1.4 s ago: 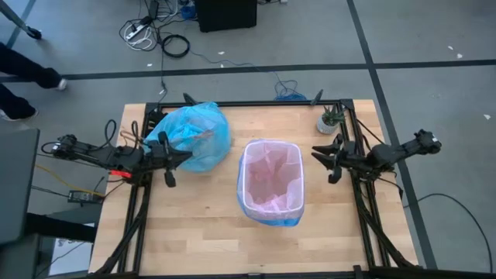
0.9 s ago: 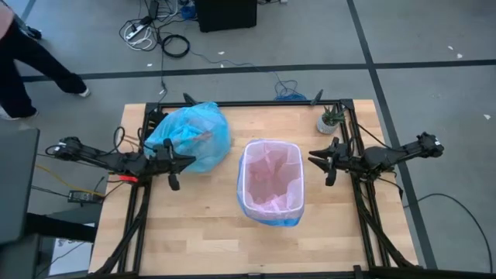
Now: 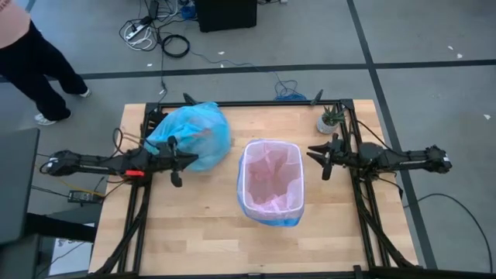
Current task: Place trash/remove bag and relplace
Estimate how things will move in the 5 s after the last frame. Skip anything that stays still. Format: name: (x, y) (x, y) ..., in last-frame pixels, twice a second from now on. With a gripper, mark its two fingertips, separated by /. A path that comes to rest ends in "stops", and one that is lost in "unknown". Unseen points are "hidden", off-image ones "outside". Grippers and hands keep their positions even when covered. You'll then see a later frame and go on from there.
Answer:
robot's left gripper: (199, 157)/(199, 158) (196, 159)/(196, 161) (188, 157)/(188, 159) (190, 163)/(190, 165) (190, 159)/(190, 161) (196, 160)/(196, 162) stops
robot's right gripper: (307, 152)/(309, 147) (308, 160)/(307, 155) (312, 152)/(313, 146) (310, 154)/(311, 149) (306, 157)/(307, 152) (304, 161)/(305, 156) stops

